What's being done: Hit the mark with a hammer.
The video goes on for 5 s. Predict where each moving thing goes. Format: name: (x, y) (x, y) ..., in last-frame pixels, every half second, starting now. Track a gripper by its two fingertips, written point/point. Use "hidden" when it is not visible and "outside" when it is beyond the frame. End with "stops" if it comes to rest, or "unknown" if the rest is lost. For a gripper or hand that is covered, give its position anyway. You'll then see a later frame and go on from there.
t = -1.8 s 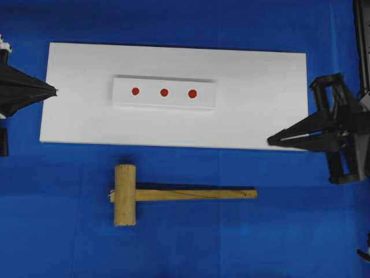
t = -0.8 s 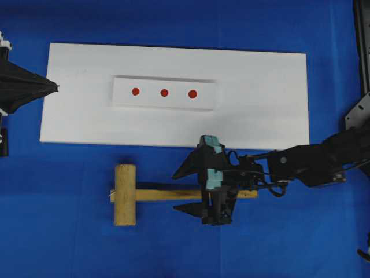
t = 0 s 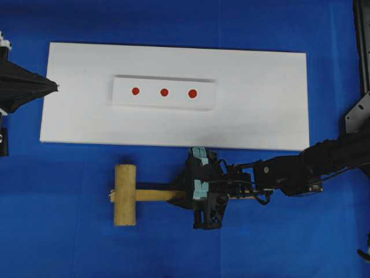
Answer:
wooden mallet: (160, 195) (163, 199) (164, 185) (161, 140) (158, 108) (152, 102) (148, 97) (147, 96) (147, 96) stops
left gripper: (58, 86)/(58, 90) (58, 86)/(58, 90) (58, 86)/(58, 90) (58, 86)/(58, 90) (58, 86)/(58, 90) (59, 86)/(59, 91) (60, 86)/(59, 90) (62, 73)/(57, 98) (79, 68)/(76, 97) (94, 66)/(94, 94) (102, 65)/(102, 90)
right gripper: (168, 188)/(166, 201) (172, 191)/(173, 205) (175, 175)/(176, 190) (171, 133)/(172, 147) (166, 101)/(167, 115) (159, 93)/(162, 107) (155, 85)/(158, 101) (155, 85)/(158, 100) stops

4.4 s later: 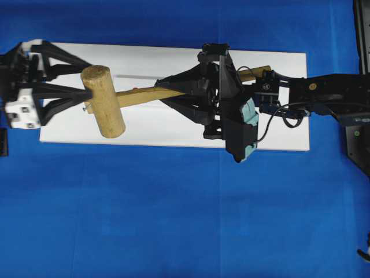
wooden mallet: (147, 95) (147, 93) (147, 91) (142, 91) (142, 91) (144, 99) (144, 102) (144, 102) (143, 103) (157, 102) (172, 95)
left gripper: (92, 66)/(92, 94) (100, 65)/(100, 91) (108, 65)/(108, 87) (109, 65)/(110, 85) (107, 69)/(108, 95) (107, 81)/(107, 109) (107, 84)/(106, 113) (107, 85)/(105, 114) (106, 84)/(104, 115) (87, 78)/(85, 118) (64, 79)/(61, 118)
right gripper: (155, 83)/(158, 99) (155, 82)/(158, 98) (155, 81)/(158, 96) (157, 71)/(159, 98) (159, 80)/(161, 114) (155, 84)/(156, 118) (153, 88)/(154, 115) (152, 95)/(152, 110) (152, 98)/(151, 108) (167, 97)/(166, 108) (185, 91)/(183, 102)

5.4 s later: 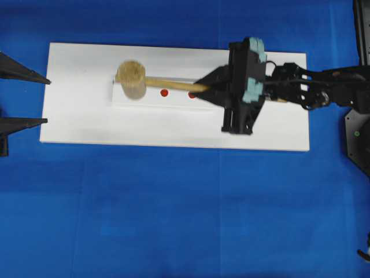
wooden mallet: (178, 86) (179, 71) (175, 90) (193, 76) (205, 82) (214, 86) (231, 83) (235, 86) (235, 86) (224, 89) (188, 97)
right gripper: (193, 83)/(190, 94) (194, 68)/(190, 79) (189, 87)/(185, 97) (207, 75)/(203, 86) (218, 80)/(213, 91) (226, 84)/(221, 95) (244, 81)/(238, 92) (247, 84)/(242, 95) (246, 84)/(241, 95) (235, 87)/(231, 98) (201, 94)/(198, 105)

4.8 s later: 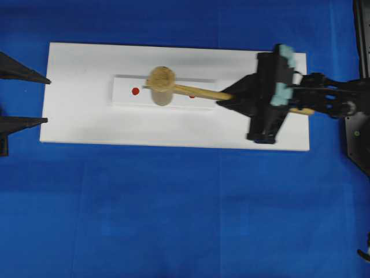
wooden mallet: (207, 94) (160, 102) (156, 104) (156, 104) (158, 103) (160, 101) (156, 105) (146, 109) (140, 102) (137, 98) (135, 99)
left gripper: (51, 82)/(48, 120) (51, 82)/(48, 120) (65, 76)/(65, 114) (102, 77)/(103, 113) (121, 78)/(123, 112) (125, 80)/(127, 108) (124, 80)/(126, 105) (118, 78)/(123, 102) (117, 81)/(120, 91) (115, 86)/(116, 86) (113, 88)/(114, 87)
right gripper: (220, 92)/(216, 103) (173, 98)/(170, 109) (168, 101)/(166, 112) (168, 101)/(166, 112) (170, 100)/(168, 111) (172, 98)/(169, 109) (171, 93)/(169, 116) (169, 89)/(168, 121) (169, 88)/(167, 120) (169, 84)/(167, 117) (167, 87)/(166, 110)

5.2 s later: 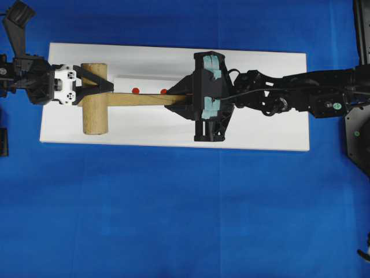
wooden mallet: (135, 99) (135, 99) (135, 100) (149, 100) (163, 100) (169, 121) (159, 175) (150, 204) (153, 198) (155, 198) (158, 198)
left gripper: (113, 88)/(114, 87) (113, 88)/(114, 87) (113, 90)/(116, 88) (90, 90)/(93, 87) (68, 90)/(70, 86) (53, 82)/(55, 87) (51, 66)/(56, 89) (52, 59)/(56, 90) stops
right gripper: (165, 93)/(164, 106) (165, 93)/(164, 106) (165, 93)/(164, 107) (179, 94)/(178, 107) (193, 95)/(192, 108) (201, 115)/(200, 129) (192, 167)/(191, 182) (179, 198)/(178, 211) (180, 192)/(179, 206) (181, 190)/(181, 206) (182, 187)/(182, 206)

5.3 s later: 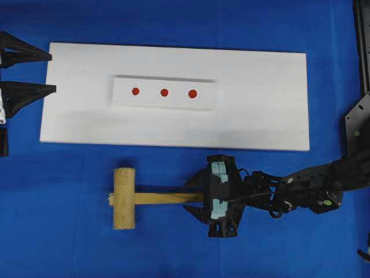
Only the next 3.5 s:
left gripper: (52, 57)/(57, 89) (51, 57)/(56, 88) (51, 58)/(55, 87) (47, 63)/(51, 93) (42, 67)/(46, 98) (42, 72)/(44, 105) (41, 75)/(43, 109) (41, 75)/(43, 109)
right gripper: (183, 186)/(183, 206) (180, 183)/(180, 214) (185, 166)/(188, 201) (229, 122)/(232, 158) (263, 101)/(265, 137) (280, 99)/(280, 133) (290, 96)/(289, 130) (290, 94)/(289, 128)

